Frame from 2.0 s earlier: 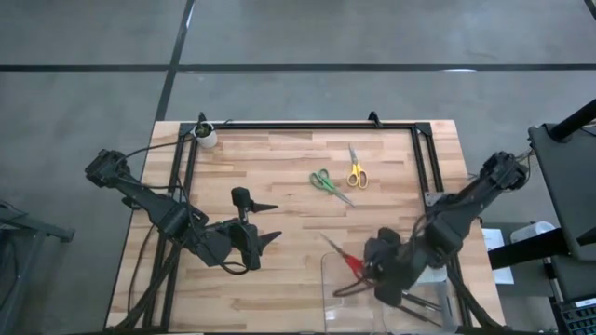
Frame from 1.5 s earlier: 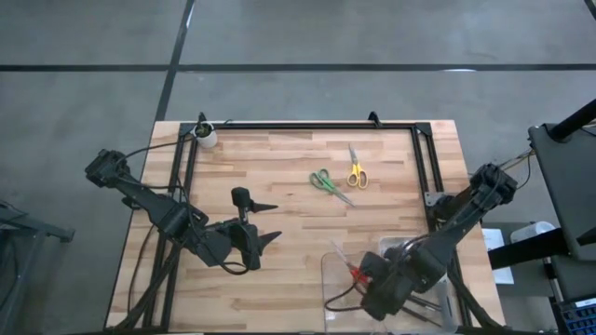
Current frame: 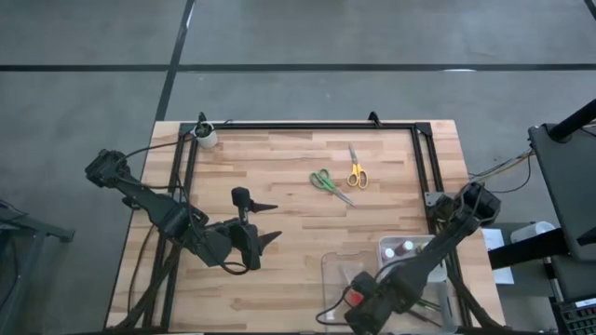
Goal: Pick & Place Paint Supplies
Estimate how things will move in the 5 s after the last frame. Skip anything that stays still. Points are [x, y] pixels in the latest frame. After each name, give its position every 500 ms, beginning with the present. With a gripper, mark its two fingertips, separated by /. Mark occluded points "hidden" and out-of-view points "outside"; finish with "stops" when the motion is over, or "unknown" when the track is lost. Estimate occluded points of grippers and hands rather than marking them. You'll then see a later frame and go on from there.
robot's right gripper: [363, 315]/[366, 313] [360, 315]/[368, 309] [360, 311]/[368, 302] [362, 260]/[370, 250] [357, 198]/[368, 192] [363, 184]/[375, 180] [356, 179]/[367, 175] [353, 174]/[363, 171] [352, 178]/[362, 175] stops

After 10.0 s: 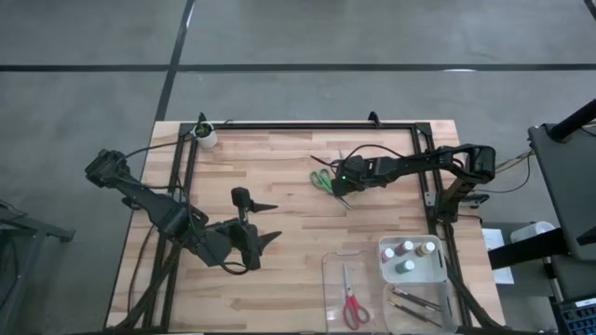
yellow-handled scissors: [349, 172] [349, 172] [349, 172] [347, 176] [344, 180] [343, 190] [348, 221] [349, 243] [360, 275] [357, 284] [354, 292]
robot's right gripper: [348, 185]/[351, 184] [348, 185]/[351, 184] [347, 184]/[351, 183] [346, 181]/[350, 180] [343, 182]/[346, 180] [347, 203]/[350, 201] [354, 232]/[356, 230] [358, 258]/[361, 254] [368, 289]/[372, 286] [368, 299]/[373, 296] [363, 303]/[367, 300]

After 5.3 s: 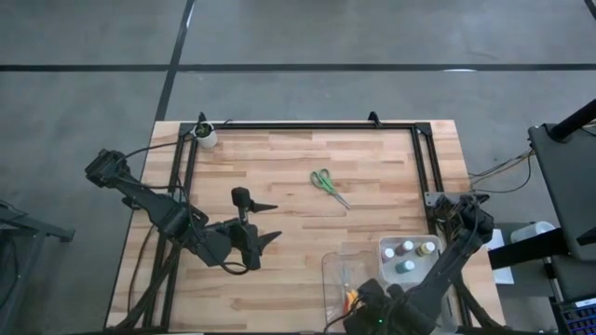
robot's right gripper: [358, 311]/[362, 308] [354, 307]/[358, 304] [352, 308]/[357, 306] [350, 310]/[360, 304] [354, 304]/[364, 298] [359, 252]/[369, 244] [339, 192]/[348, 185] [324, 171]/[333, 165] [322, 168]/[331, 163] [324, 175]/[333, 171] [315, 176]/[324, 171]

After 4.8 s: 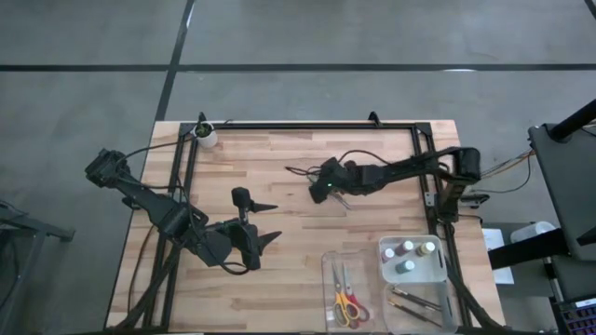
green-handled scissors: [328, 186] [328, 186] [328, 186] [327, 188] [327, 190] [327, 189] [327, 189] [326, 190] [327, 187] [329, 191] [333, 213]
robot's right gripper: [318, 179]/[326, 174] [314, 176]/[322, 170] [313, 180]/[322, 175] [316, 181]/[324, 176] [316, 182]/[325, 177] [319, 181]/[322, 179] [320, 182]/[323, 180] [319, 182]/[322, 180] [316, 177]/[319, 175] [315, 181]/[318, 177] [319, 207]/[321, 202]

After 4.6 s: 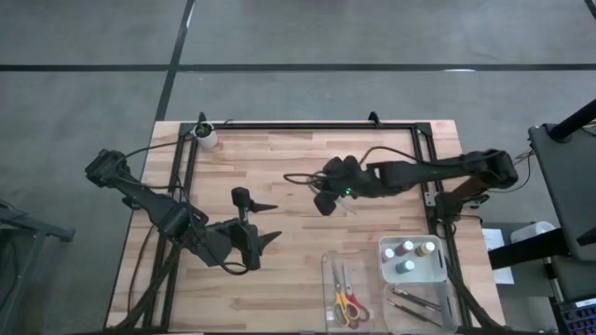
green-handled scissors: [330, 193] [334, 218] [336, 242] [338, 267] [345, 284] [348, 288] [349, 290] [350, 291] [352, 290] [356, 290] [359, 289]
robot's right gripper: [316, 184]/[319, 181] [320, 214]/[322, 209] [323, 244]/[324, 239] [324, 269]/[326, 265] [331, 283]/[334, 280] [338, 285]/[341, 282] [341, 286]/[345, 284] [340, 281]/[344, 278] [339, 281]/[345, 278] [337, 282]/[346, 277] [334, 275]/[342, 266]

